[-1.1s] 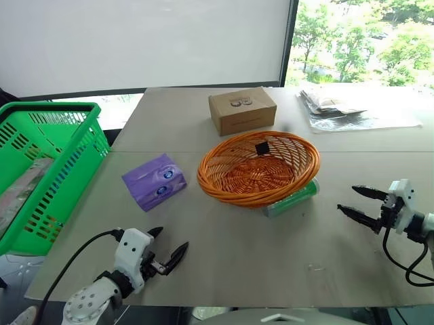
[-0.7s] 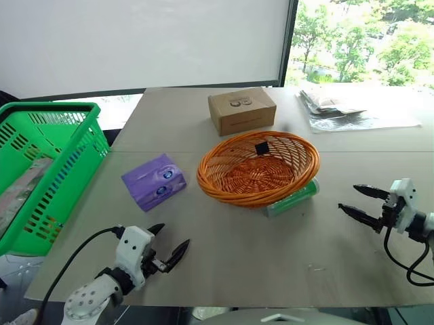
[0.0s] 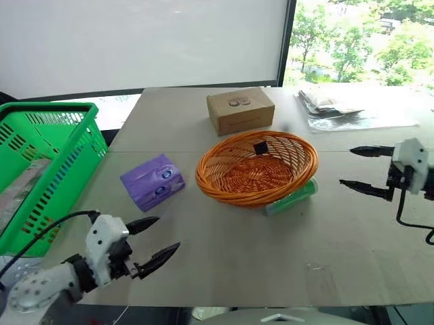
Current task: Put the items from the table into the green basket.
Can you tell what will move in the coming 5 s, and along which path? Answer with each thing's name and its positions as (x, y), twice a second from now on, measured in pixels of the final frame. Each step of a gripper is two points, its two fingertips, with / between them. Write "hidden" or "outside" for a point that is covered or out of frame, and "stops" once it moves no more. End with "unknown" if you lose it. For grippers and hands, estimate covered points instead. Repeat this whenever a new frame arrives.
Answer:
orange wicker basket: (257, 169) (262, 169) (276, 142) (385, 125) (365, 122) (372, 126) (376, 127) (383, 129) (396, 135) (393, 137) (375, 132)
purple tissue pack: (153, 182) (157, 180) (166, 176) (159, 179) (142, 189) (140, 183) (137, 175) (14, 86) (0, 130) hidden hidden
green-wrapped roll of bags: (288, 196) (293, 197) (304, 205) (296, 201) (279, 196) (282, 197) (284, 198) (287, 200) (296, 202) (296, 203) (284, 197)
left gripper: (160, 217)/(180, 242) (171, 211)/(189, 245) (176, 195)/(196, 230) (198, 165)/(217, 198) (150, 161)/(175, 184) (127, 176)/(149, 198) (122, 172)/(140, 188) (8, 87)/(21, 101) outside (110, 130)/(142, 153) (183, 174)/(199, 209)
right gripper: (349, 150)/(339, 181) (303, 165)/(307, 197) (297, 159)/(294, 176) (381, 136)/(378, 143) (333, 123)/(326, 150) (300, 138)/(302, 172) (296, 143)/(299, 178) (270, 120)/(276, 160) (269, 129)/(272, 168) (289, 162)/(290, 195) (297, 176)/(304, 203)

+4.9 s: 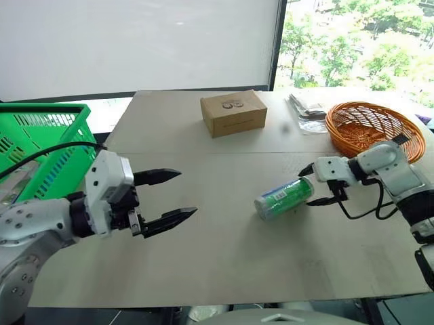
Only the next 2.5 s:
green-wrapped roll of bags: (284, 198) (283, 191) (246, 141) (214, 133) (212, 134) (60, 112)
left gripper: (182, 173)/(197, 209) (191, 177)/(206, 213) (202, 150)/(223, 176) (205, 124)/(233, 134) (200, 125)/(225, 128) (54, 105)/(80, 110)
right gripper: (298, 175)/(306, 204) (292, 177)/(295, 196) (267, 143)/(260, 162) (241, 146)/(233, 165) (237, 145)/(233, 177) (248, 122)/(245, 150)

